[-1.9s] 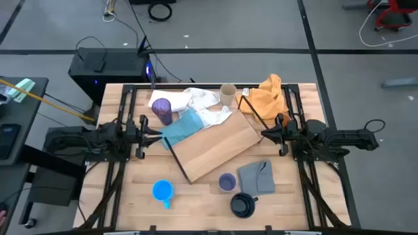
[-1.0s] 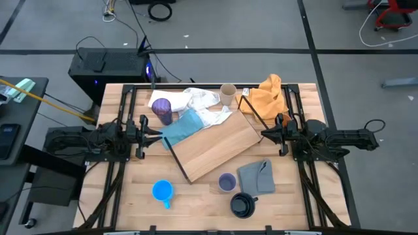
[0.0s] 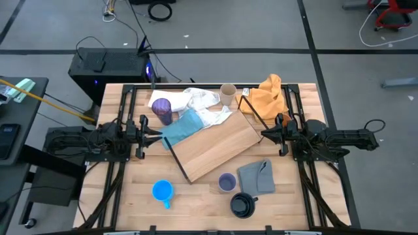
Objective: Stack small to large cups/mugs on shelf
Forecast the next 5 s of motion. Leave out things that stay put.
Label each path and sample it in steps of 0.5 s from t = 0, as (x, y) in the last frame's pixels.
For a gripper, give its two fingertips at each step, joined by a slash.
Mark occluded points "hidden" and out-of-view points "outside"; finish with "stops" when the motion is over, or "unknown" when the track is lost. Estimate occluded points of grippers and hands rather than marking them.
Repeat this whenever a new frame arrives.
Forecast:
robot's left gripper: (163, 134)/(163, 138) (163, 134)/(163, 138) (163, 134)/(163, 138) (163, 134)/(163, 138) (163, 134)/(163, 138) (163, 134)/(162, 137) (144, 122)/(144, 126) (111, 108)/(109, 113) (96, 101)/(95, 105) (131, 88)/(130, 94) (180, 94)/(180, 97)

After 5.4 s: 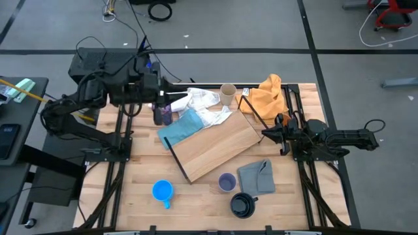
robot's left gripper: (187, 89)/(188, 93) (194, 85)/(194, 89) (214, 91)/(214, 95) (234, 104)/(234, 107) (228, 105)/(228, 107) (188, 99)/(189, 101) (164, 100)/(166, 102) (165, 96)/(165, 98) (157, 91)/(157, 93) (158, 97)/(162, 101) (158, 95)/(163, 102)
robot's right gripper: (262, 132)/(261, 131) (284, 116)/(283, 114) (285, 88)/(285, 86) (279, 78)/(279, 76) (283, 80)/(282, 77) (279, 78)/(278, 76) (270, 81)/(270, 79) (269, 81)/(269, 79) (266, 82)/(266, 80) (261, 85)/(261, 83) (257, 86)/(257, 84)

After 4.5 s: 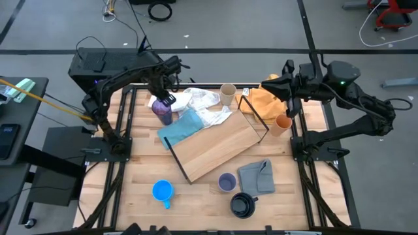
robot's left gripper: (158, 97)/(162, 101) (158, 95)/(163, 102) (160, 93)/(165, 100) (161, 92)/(166, 99) (164, 91)/(168, 98) (165, 91)/(169, 98) (165, 91)/(169, 98) (164, 95)/(168, 102) (165, 98)/(168, 105) (166, 101)/(168, 107) (165, 100)/(165, 101)
robot's right gripper: (261, 85)/(261, 83) (257, 86)/(257, 84) (253, 86)/(253, 84) (253, 84)/(253, 82) (253, 80)/(254, 79) stops

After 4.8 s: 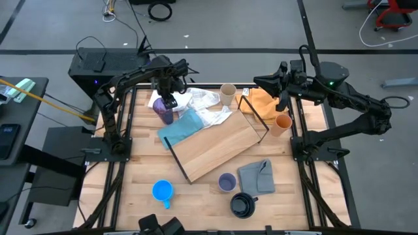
translucent purple tumbler: (163, 110) (162, 110) (164, 109) (178, 102) (198, 107) (208, 121) (223, 110) (218, 107) (209, 114) (208, 120) (214, 106)
robot's left gripper: (165, 99)/(167, 104) (164, 101)/(164, 101) (158, 101)/(158, 102) (174, 89)/(174, 89) (193, 101)/(193, 101) (202, 113)/(202, 113) (213, 105)/(213, 105) (213, 99)/(213, 99) (200, 108)/(200, 109) (202, 114)/(202, 115) (199, 102)/(200, 102)
robot's right gripper: (254, 80)/(254, 78) (254, 80)/(254, 78) (252, 84)/(253, 82) (252, 84)/(253, 83) (253, 79)/(254, 78) (263, 73)/(264, 72) (265, 76)/(265, 74) stops

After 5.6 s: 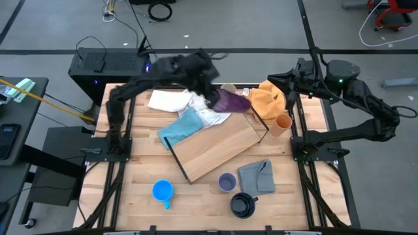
translucent purple tumbler: (229, 101) (186, 98) (181, 121) (178, 124) (181, 131) (184, 137) stops
robot's left gripper: (219, 94)/(219, 95) (175, 84)/(175, 84) (174, 115)/(174, 115) (175, 117)/(176, 118) (179, 126)/(179, 126) (180, 129)/(180, 129) (182, 131)/(182, 131) stops

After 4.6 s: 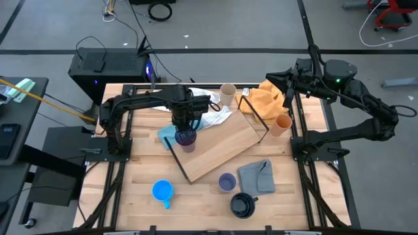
robot's left gripper: (181, 129)/(182, 132) (181, 128)/(183, 133) (180, 127)/(183, 135) (183, 123)/(187, 132) (207, 111)/(210, 120) (243, 80)/(245, 88) (241, 62)/(242, 68) (232, 70)/(234, 74) (211, 67)/(213, 72) (212, 68)/(214, 73) (215, 75)/(216, 79)
robot's right gripper: (265, 76)/(266, 75) (265, 76)/(266, 75) (265, 77)/(266, 75) (265, 77)/(266, 75) (267, 77)/(267, 75) (280, 74)/(280, 72) (286, 73)/(287, 71) (285, 78)/(285, 76) (282, 82)/(283, 80) (275, 75)/(275, 74) (265, 79)/(266, 77)

